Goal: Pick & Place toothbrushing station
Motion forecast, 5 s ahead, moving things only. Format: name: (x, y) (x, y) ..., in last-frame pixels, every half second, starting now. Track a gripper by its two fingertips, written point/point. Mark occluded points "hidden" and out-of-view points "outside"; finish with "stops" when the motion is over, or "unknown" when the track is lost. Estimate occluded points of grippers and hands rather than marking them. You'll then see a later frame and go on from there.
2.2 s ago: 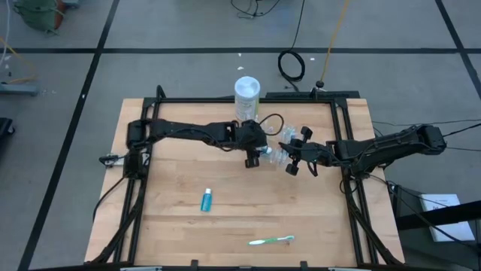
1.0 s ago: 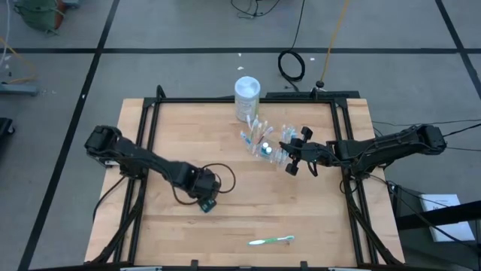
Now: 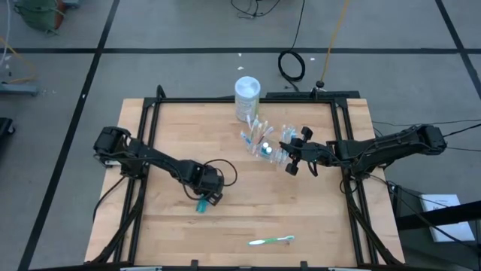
small blue bottle with white cap: (203, 201) (230, 186) (255, 165) (264, 145) (271, 140) (269, 143) (268, 144) stops
robot's left gripper: (204, 192)/(209, 196) (213, 188)/(215, 191) (259, 158)/(260, 164) (268, 138)/(270, 143) (276, 131)/(279, 136) (272, 134)/(275, 138) (271, 133)/(273, 138) (269, 131)/(274, 140) (253, 126)/(256, 137) (220, 115)/(223, 123) (215, 122)/(218, 129)
robot's right gripper: (281, 146)/(281, 146) (281, 146)/(281, 146) (280, 145)/(280, 145) (278, 144)/(278, 144) (279, 144)/(279, 144) (278, 144)/(278, 144) (278, 144)/(278, 144) (278, 145)/(278, 145) (275, 142)/(275, 142) (255, 174)/(255, 174) (265, 223)/(264, 218)

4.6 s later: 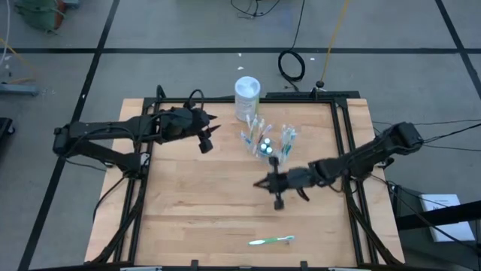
green and white toothbrush: (271, 240) (271, 240) (271, 240) (272, 239) (273, 236) (269, 218) (268, 174) (282, 148) (287, 148) (286, 150) (284, 152)
robot's left gripper: (217, 117)/(221, 125) (216, 121)/(219, 128) (219, 116)/(223, 123) (220, 115)/(223, 122) (220, 114)/(224, 121) (220, 113)/(224, 121) (220, 113)/(224, 121) (218, 107)/(222, 115) (213, 96)/(218, 102) stops
robot's right gripper: (254, 183)/(254, 183) (268, 229)/(267, 223) (279, 242)/(278, 235) (284, 240)/(283, 234) (288, 234)/(287, 228) (281, 220)/(281, 219) (284, 163)/(284, 163) (299, 140)/(298, 140) (306, 137)/(305, 137) (297, 145)/(296, 145) (284, 148)/(283, 147)

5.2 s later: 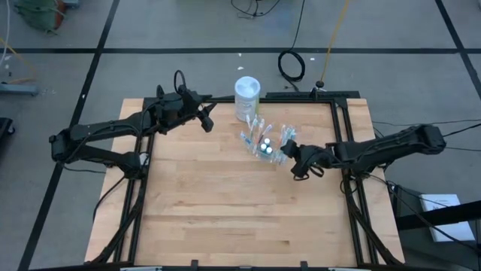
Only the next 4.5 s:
robot's left gripper: (212, 96)/(217, 102) (212, 99)/(217, 105) (217, 105)/(221, 112) (218, 113)/(222, 120) (211, 110)/(214, 117) (177, 114)/(180, 122) (170, 129)/(172, 138) (181, 137)/(183, 145) (186, 141)/(187, 149) (187, 142)/(188, 150)
robot's right gripper: (284, 150)/(281, 148) (283, 154)/(282, 150) (285, 157)/(285, 153) (285, 154)/(285, 150) (280, 168)/(279, 163) (300, 176)/(298, 171) (309, 173)/(307, 168) stops

